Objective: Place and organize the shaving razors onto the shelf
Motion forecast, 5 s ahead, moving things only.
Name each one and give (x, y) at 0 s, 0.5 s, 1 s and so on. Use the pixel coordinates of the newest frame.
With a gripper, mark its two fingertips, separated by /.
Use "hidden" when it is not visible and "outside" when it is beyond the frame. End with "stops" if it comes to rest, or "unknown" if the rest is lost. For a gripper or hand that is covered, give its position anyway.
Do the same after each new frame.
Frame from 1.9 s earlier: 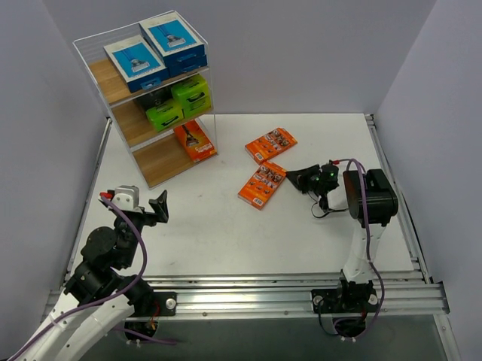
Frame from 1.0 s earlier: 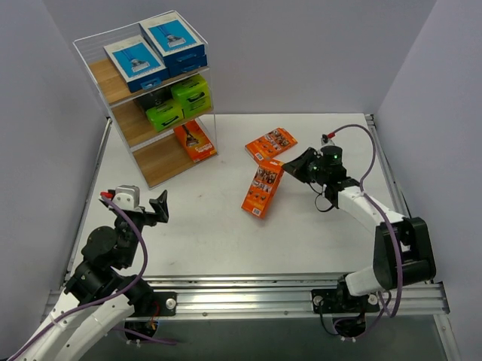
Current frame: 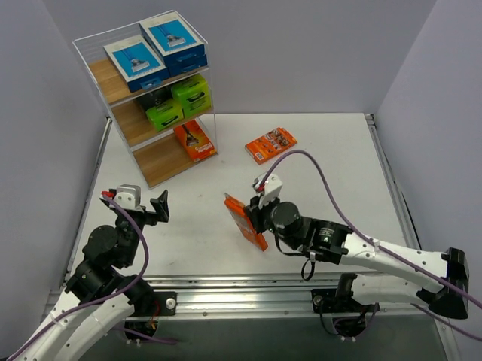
orange razor pack: (246, 222) (231, 243) (235, 252) (235, 252) (235, 252) (235, 252) (235, 252) (235, 252) (225, 250) (203, 237) (199, 235)
robot's right gripper: (243, 208)/(245, 207) (219, 236)/(221, 235) (210, 261)/(221, 249) (233, 246)/(253, 239) (247, 249)/(265, 248) (246, 241)/(262, 242) (254, 240)/(269, 240) (258, 252)/(267, 252) (251, 240)/(254, 240) (220, 216)/(224, 215) (217, 195)/(226, 193)

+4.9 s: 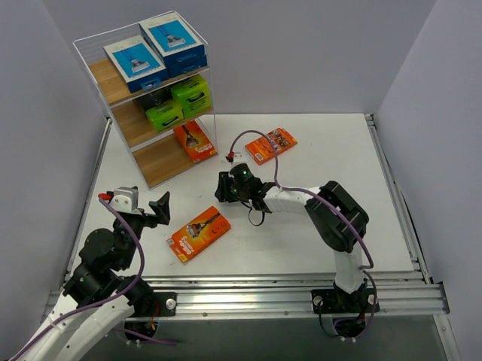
orange razor pack: (199, 235) (199, 235) (199, 235) (199, 235) (199, 234) (202, 231) (202, 226) (194, 225) stops
robot's left gripper: (137, 186)/(168, 191) (137, 186)/(167, 191) (130, 187)/(161, 189) (126, 187)/(157, 188) (126, 187)/(157, 188) (126, 187)/(157, 188) (127, 187)/(159, 189) stops
robot's right gripper: (216, 195)/(224, 194) (206, 223)/(219, 220) (181, 236)/(196, 231) (180, 242)/(196, 234) (178, 247)/(193, 237) (188, 250)/(200, 238) (208, 250)/(222, 238) (227, 236)/(243, 229) (224, 241)/(239, 239) (217, 239)/(230, 241) (212, 242)/(223, 245)

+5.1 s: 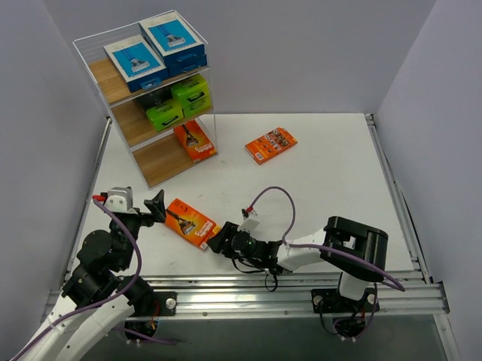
orange razor pack: (192, 224) (192, 224) (192, 224) (192, 224) (191, 224) (188, 224) (193, 217) (199, 204) (192, 182) (183, 174) (172, 165)
robot's left gripper: (131, 187)/(162, 189) (132, 187)/(163, 190) (133, 187)/(164, 190) (133, 187)/(164, 190) (133, 187)/(164, 190) (133, 187)/(164, 190) (133, 187)/(164, 190) (132, 187)/(163, 190) (132, 187)/(162, 190) (129, 188)/(159, 190) (120, 190)/(151, 190)
robot's right gripper: (209, 241)/(220, 244) (207, 238)/(216, 242) (205, 235)/(213, 239) (204, 233)/(210, 237) (205, 234)/(208, 236) (205, 233)/(208, 235) (210, 224)/(213, 226) (219, 212)/(221, 214) (211, 192)/(213, 194) (199, 183)/(201, 185) (187, 175)/(188, 178)

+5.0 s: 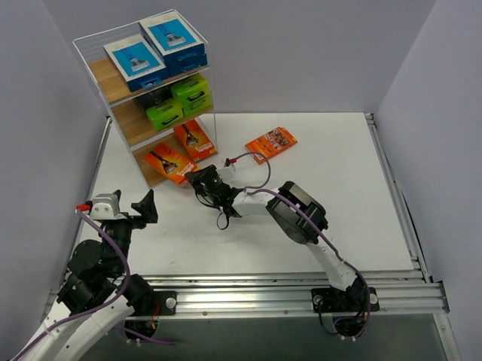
orange razor pack: (171, 164) (169, 162) (167, 157) (170, 155) stops
robot's right gripper: (187, 175)/(188, 177) (185, 176)/(186, 179) (179, 171)/(180, 174) (179, 169)/(180, 171) (178, 169)/(179, 171) (180, 165)/(181, 168) (179, 162)/(180, 165) (179, 158)/(183, 168) (184, 158)/(192, 175) (207, 167)/(218, 184) (256, 130)/(276, 146)

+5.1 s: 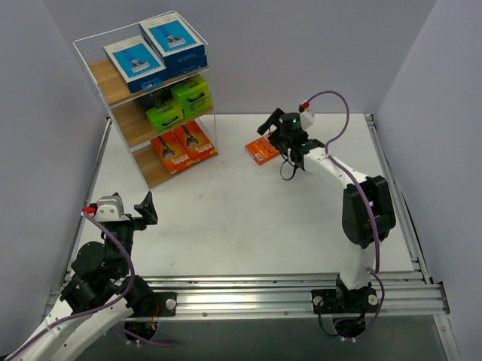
orange razor pack: (271, 145) (271, 145) (269, 146) (261, 148) (244, 156) (238, 168) (238, 168) (238, 168) (237, 170) stops
robot's left gripper: (118, 192)/(149, 191) (116, 191)/(148, 189) (116, 190)/(147, 189) (117, 190)/(149, 189) (118, 190)/(149, 189) (119, 190)/(151, 190) (122, 190)/(153, 190) (126, 189)/(157, 190) stops
robot's right gripper: (260, 129)/(279, 144) (279, 127)/(299, 136) (279, 130)/(296, 135) (275, 138)/(286, 140) (258, 155)/(264, 155) (239, 192)/(248, 191) (261, 166)/(271, 168) (257, 168)/(265, 169) (255, 171)/(260, 172) (254, 180)/(260, 180) (251, 184)/(256, 185)

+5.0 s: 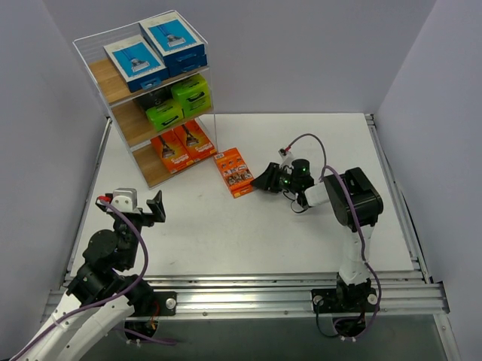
orange razor pack: (235, 172) (230, 174) (230, 174) (232, 174) (241, 182) (250, 190) (244, 199) (233, 207) (231, 211) stops
robot's right gripper: (251, 184)/(256, 185) (246, 190)/(247, 190) (243, 193)/(244, 193) (244, 188)/(245, 189) (251, 183)/(253, 183) (257, 202)/(258, 201) (249, 214)/(251, 213) (235, 231)/(245, 221) (235, 230)/(261, 222) (250, 231)/(262, 235) (251, 228)/(262, 235)

